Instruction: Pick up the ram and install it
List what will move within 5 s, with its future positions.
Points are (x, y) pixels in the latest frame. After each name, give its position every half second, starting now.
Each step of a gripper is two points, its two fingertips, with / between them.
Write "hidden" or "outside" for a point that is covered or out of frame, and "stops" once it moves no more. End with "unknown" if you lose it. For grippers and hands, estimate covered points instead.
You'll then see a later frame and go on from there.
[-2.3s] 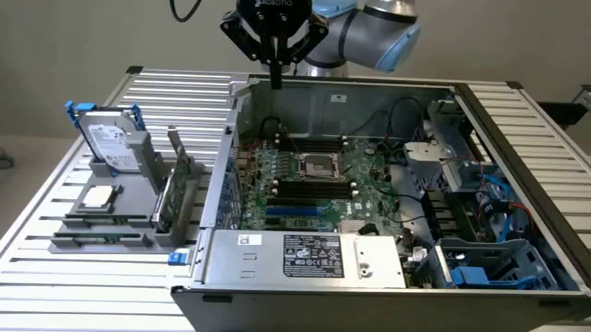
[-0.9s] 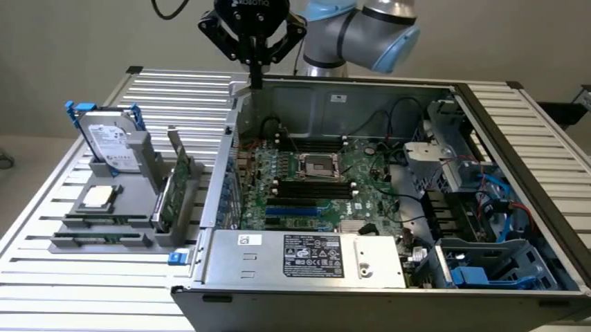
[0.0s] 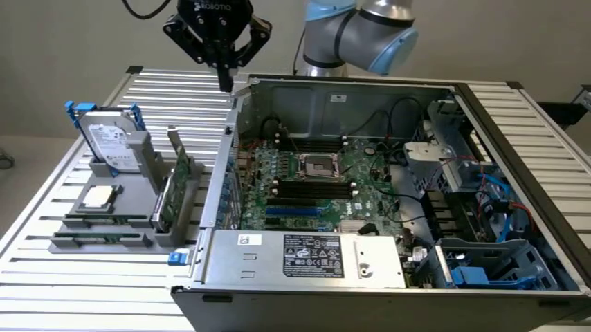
gripper: (229, 87)/(228, 87) (212, 89)/(211, 89) (195, 91)/(195, 91) (179, 94)/(178, 94) (163, 96)/(163, 96) (148, 100)/(148, 100) (132, 102)/(131, 102) (118, 106)/(118, 106) (112, 111)/(111, 111) (106, 116)/(106, 116) (102, 120)/(102, 120)

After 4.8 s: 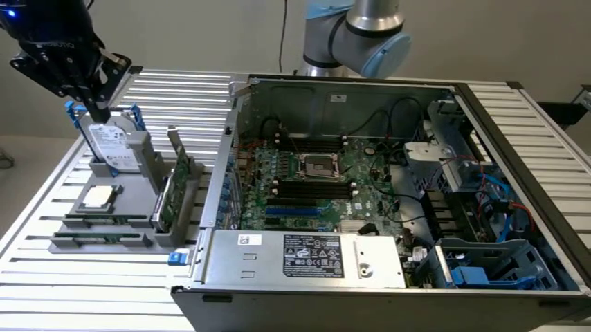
gripper: (103, 118)/(103, 118) (100, 122)/(99, 122) (93, 124)/(93, 124) (85, 127)/(84, 127) (78, 131)/(77, 131) (72, 138)/(72, 138) (64, 145)/(64, 145) stops

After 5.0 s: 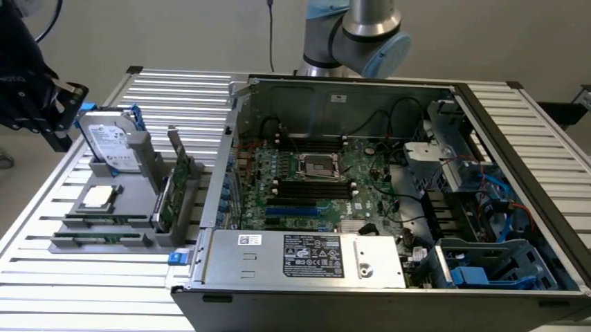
gripper: (64, 147)/(64, 147) (65, 150)/(64, 150) (66, 152)/(65, 152) (66, 154)/(65, 154) (66, 156)/(66, 156) (67, 157)/(66, 157) (66, 159)/(66, 159) (66, 160)/(66, 160) stops

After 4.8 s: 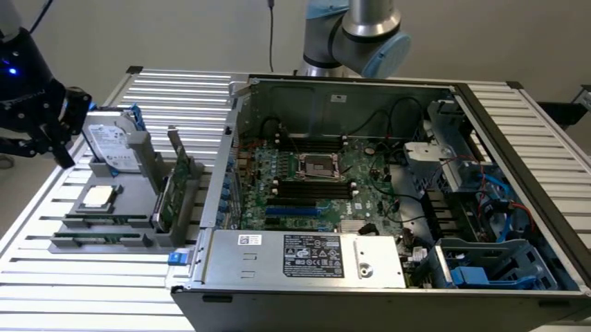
gripper: (66, 164)/(65, 164) (65, 166)/(65, 166) (65, 167)/(65, 168) (70, 169)/(69, 170) (75, 171)/(75, 171) (80, 173)/(79, 173) (83, 176)/(83, 177) (85, 178)/(85, 178) (83, 179)/(83, 179) (76, 179)/(76, 179) (75, 179)/(72, 185)

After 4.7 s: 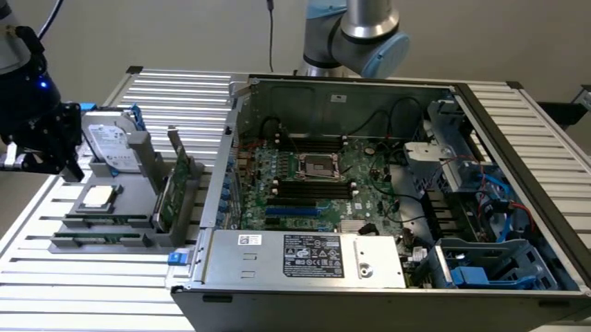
gripper: (74, 179)/(74, 180) (76, 181)/(71, 189) (75, 189)/(70, 197) (76, 195)/(72, 203) (79, 200)/(75, 208) (81, 205)/(78, 213) (84, 211)/(80, 222) (93, 216)/(88, 230) (106, 221)/(101, 233) (108, 223)/(104, 236) (109, 224)/(105, 237)

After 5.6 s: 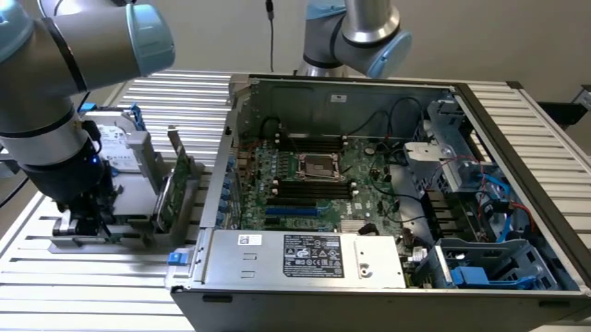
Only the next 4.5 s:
green RAM stick: (98, 238) (98, 238) (98, 238) (98, 238) (98, 238) (98, 238) (98, 238) (98, 238) (94, 234) (86, 226)
gripper: (107, 225)/(102, 237) (104, 226)/(100, 239) (105, 229)/(100, 242) (105, 232)/(101, 245) (104, 233)/(100, 246) (105, 233)/(100, 246) (103, 237)/(102, 242) (103, 238)/(102, 240) (99, 234)/(99, 236) (94, 226)/(93, 229)

